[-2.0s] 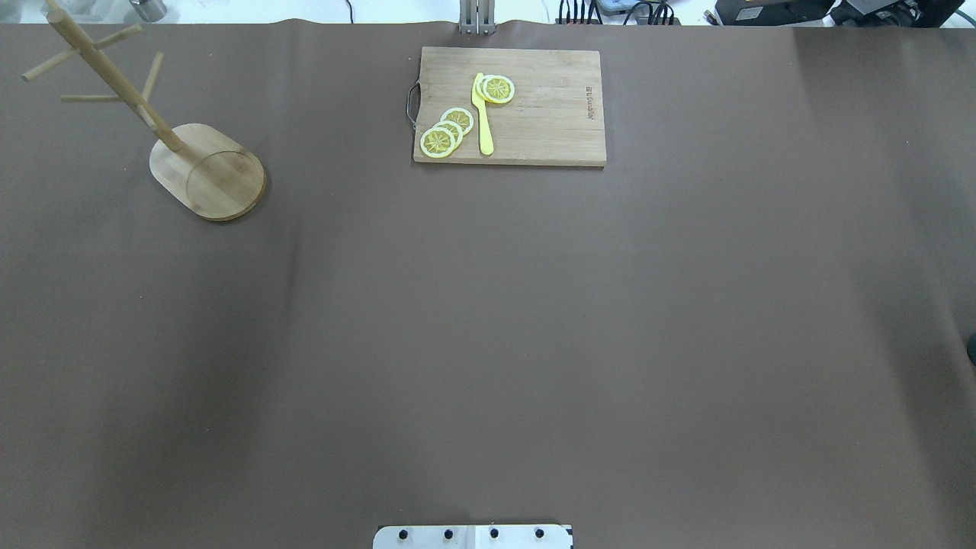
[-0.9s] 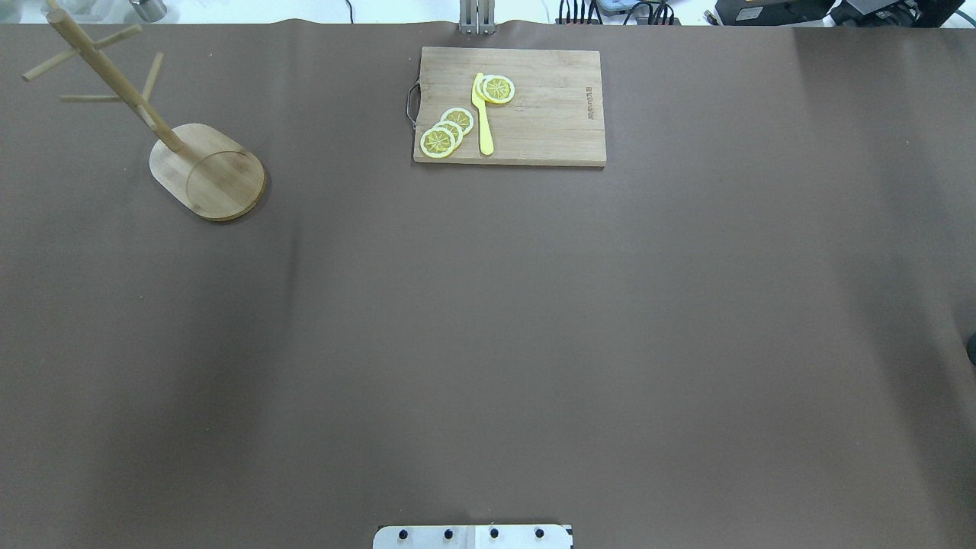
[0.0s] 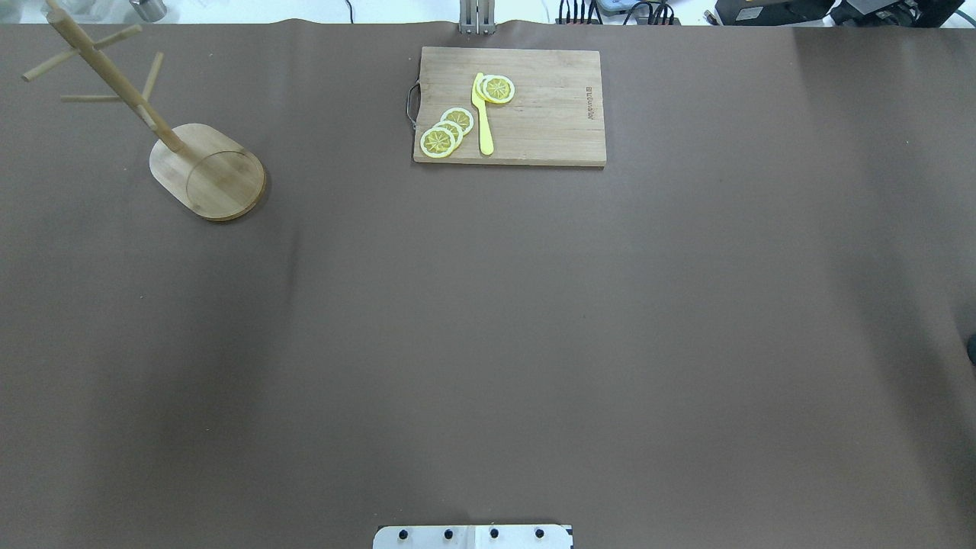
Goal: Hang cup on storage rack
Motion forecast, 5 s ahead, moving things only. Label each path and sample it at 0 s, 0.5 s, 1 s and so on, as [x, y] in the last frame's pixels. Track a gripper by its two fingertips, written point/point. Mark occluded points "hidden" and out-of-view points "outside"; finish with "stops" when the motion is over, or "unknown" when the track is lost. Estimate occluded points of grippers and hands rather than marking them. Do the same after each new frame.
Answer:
blue mug: [973, 351] [973, 351] [973, 351] [973, 351] [973, 351] [973, 351] [973, 351] [973, 345] [966, 312] [951, 254] [886, 196]
robot's right gripper: outside outside outside outside outside outside outside outside outside outside [917, 201]/[920, 202]

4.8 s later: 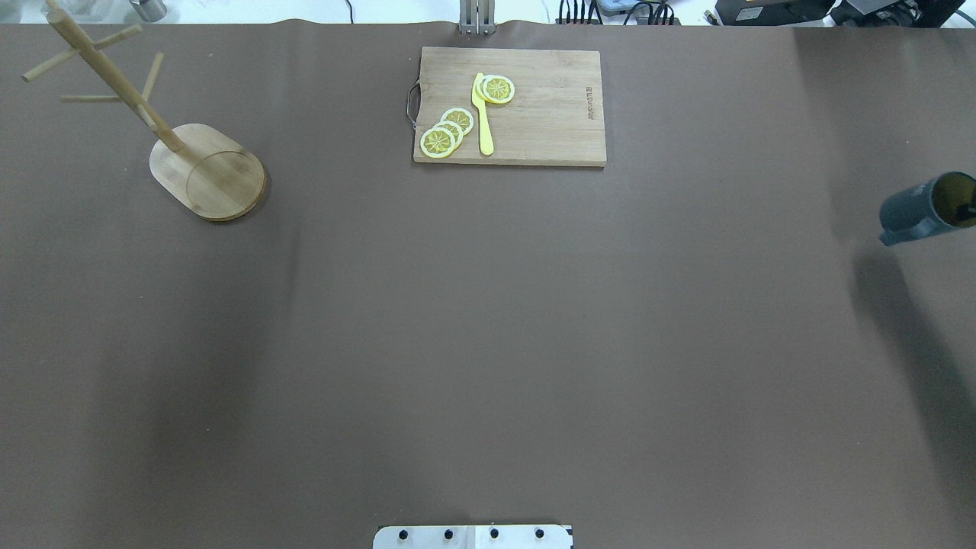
blue mug: [930, 207] [807, 176] [669, 190] [574, 215] [497, 242] [480, 266] [468, 282] stops
robot's right gripper: [959, 217]/[961, 217] [835, 185]/[837, 187] [700, 201]/[703, 203] [589, 238]/[591, 240] [514, 260]/[515, 263] [479, 287]/[480, 290] [472, 301]/[473, 305] [466, 269]/[482, 307] [504, 223]/[545, 272] [632, 166]/[691, 198] [782, 155]/[850, 165]

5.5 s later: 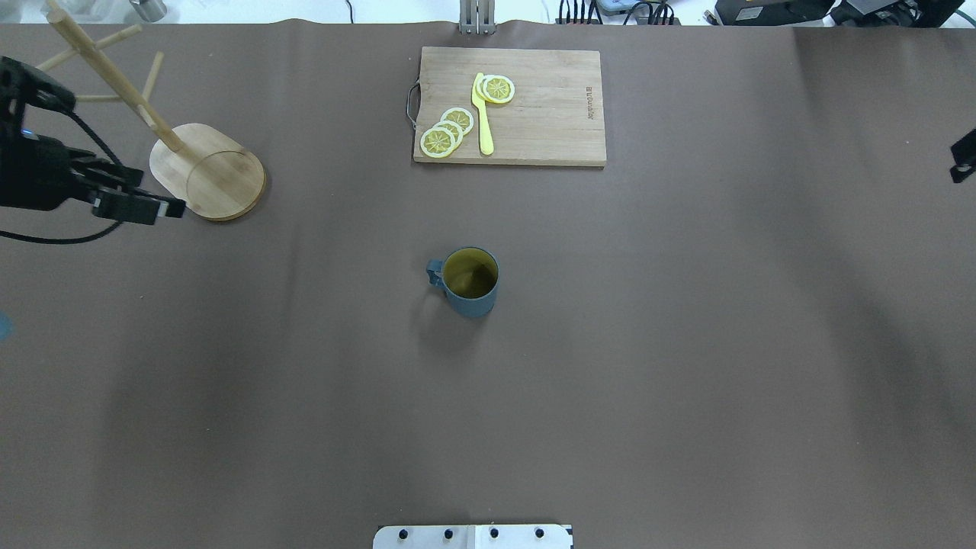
blue mug: [468, 282] [468, 282] [468, 282] [468, 282] [468, 282] [468, 282] [468, 282] [467, 280] [466, 276] [467, 271] [461, 230]
robot's left gripper: [139, 179]/[177, 208] [261, 210]/[300, 241] [328, 215]/[366, 246] [373, 254]/[406, 286] [402, 273]/[429, 300] [415, 267]/[439, 291] [426, 264]/[443, 280] [431, 264]/[444, 276] [436, 268]/[440, 272] [443, 263]/[445, 265] [440, 246]/[443, 247]
robot's right gripper: [948, 177]/outside outside outside stops

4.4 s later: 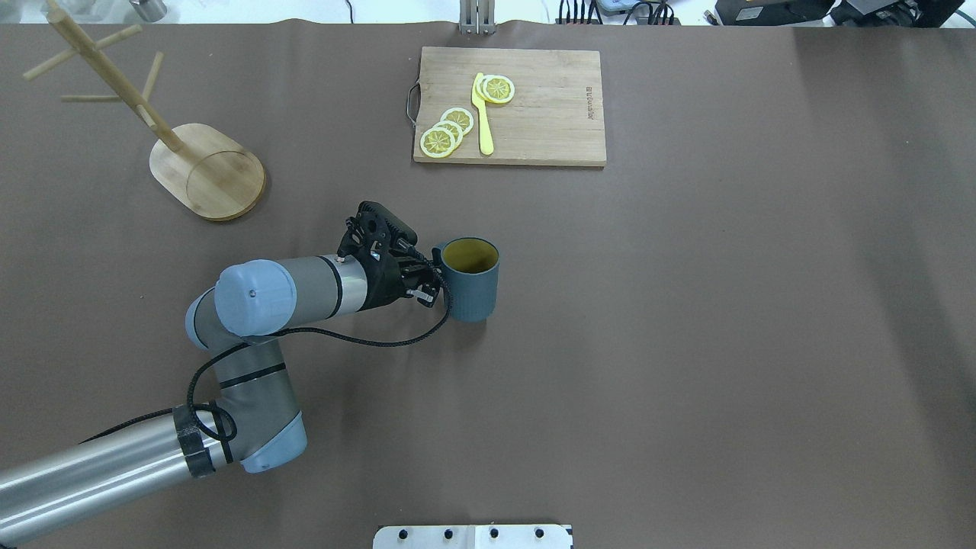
blue mug: [468, 279] [462, 238] [456, 198] [437, 148] [371, 83] [302, 17] [241, 10] [196, 13] [172, 18] [153, 21] [134, 24]
robot's left gripper: [441, 265]/[444, 267] [441, 251]/[443, 253] [448, 229]/[450, 228] [442, 187]/[443, 185] [409, 122]/[409, 118] [347, 46]/[346, 42] [290, 37]/[287, 33] [249, 47]/[246, 43] [219, 38]/[216, 34] [194, 41]/[191, 37] [185, 56]/[182, 52]

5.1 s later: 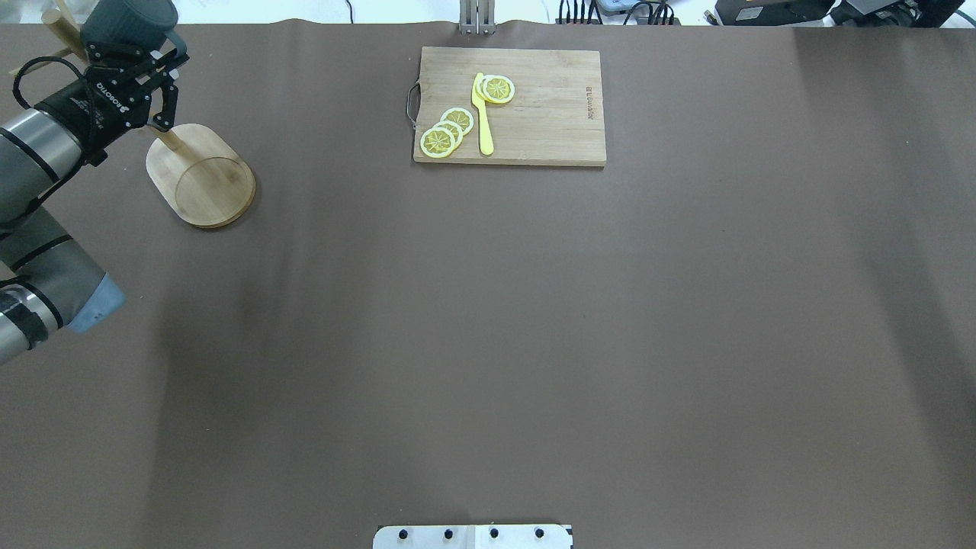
blue mug: [130, 24] [131, 24] [135, 29] [140, 35] stops
robot's left gripper: [185, 56]/[182, 53] [186, 57]/[183, 54] [189, 60]/[183, 54] [200, 80]/[165, 40] [201, 90]/[152, 32] [191, 101]/[140, 41] [174, 108]/[120, 44] [145, 117]/[83, 46] [132, 130]/[76, 65] [119, 132]/[78, 87] [104, 156]/[93, 147]

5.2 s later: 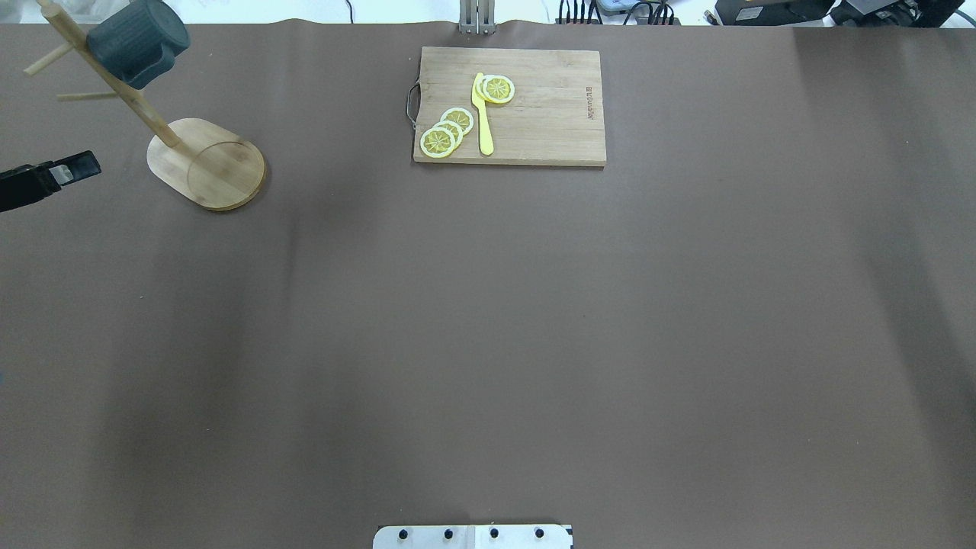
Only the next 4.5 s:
robot's left gripper: [98, 158]/[98, 162] [65, 152]/[83, 176] outside outside outside outside outside outside outside outside

